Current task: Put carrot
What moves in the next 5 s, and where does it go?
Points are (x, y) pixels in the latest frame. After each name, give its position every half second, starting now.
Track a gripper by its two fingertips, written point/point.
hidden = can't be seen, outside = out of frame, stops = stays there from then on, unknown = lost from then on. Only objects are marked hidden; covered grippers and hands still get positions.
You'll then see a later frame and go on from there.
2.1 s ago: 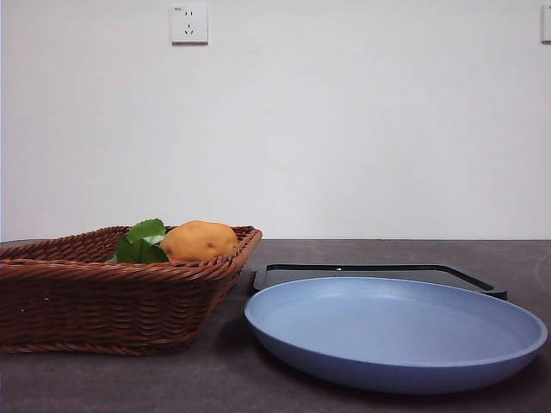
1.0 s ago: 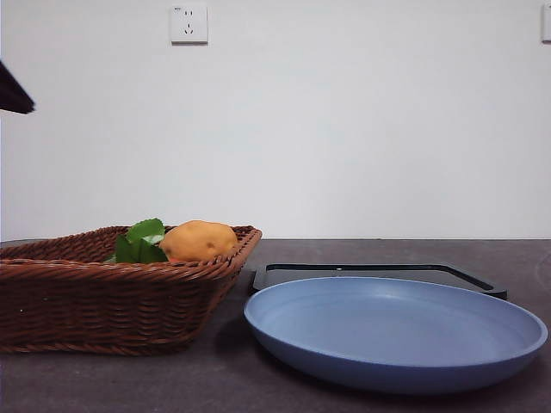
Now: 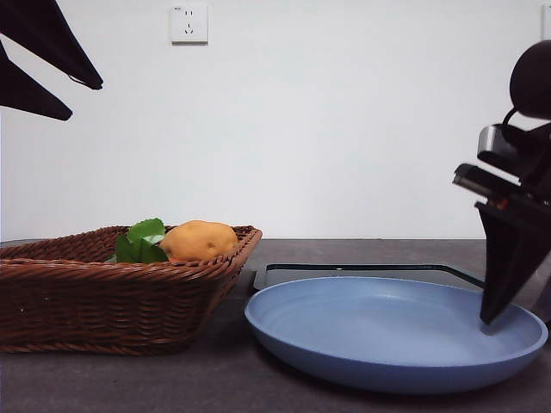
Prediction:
blue plate: (396, 333) (423, 310) (467, 260) (471, 255) (454, 243) (418, 225) (405, 230) (400, 266) (366, 253) (356, 269) (356, 269)
carrot with green leaves: (157, 265) (157, 265) (153, 267) (137, 261) (171, 164) (282, 95) (368, 200) (387, 250) (360, 243) (353, 257) (353, 257)
left gripper: (70, 116)/(102, 86) (79, 151)/(126, 121) (114, 230)/(173, 217) (114, 272)/(172, 273) (160, 175)/(216, 176) (268, 98)/(334, 88) (344, 177)/(411, 168) (344, 87)/(399, 44) outside outside outside
right gripper: (486, 323)/(527, 331) (521, 298)/(530, 309) (549, 240)/(549, 251) (549, 232)/(549, 244) (547, 225)/(549, 237) (538, 214)/(548, 226) (529, 218)/(541, 231) (504, 254)/(514, 263) (440, 245)/(453, 251) (426, 230)/(446, 238) (442, 119)/(453, 124)

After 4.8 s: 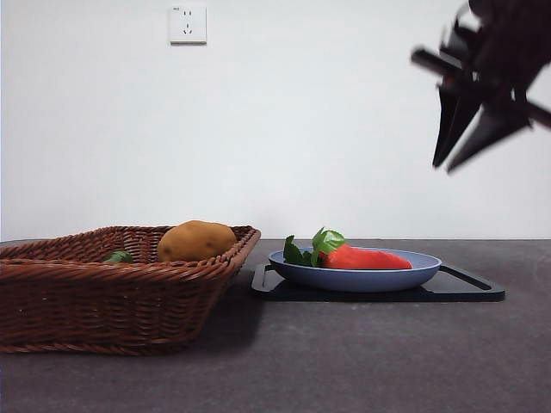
left gripper: outside (96, 10)/(103, 5) (0, 79)/(5, 70) outside outside outside outside outside outside outside outside
right gripper: (435, 166)/(449, 171) (456, 42)/(461, 46) (501, 100)/(505, 106) (503, 98)/(507, 104) (504, 96)/(508, 102) (504, 96)/(508, 102) (504, 96)/(508, 102) (504, 96)/(508, 102) outside outside outside

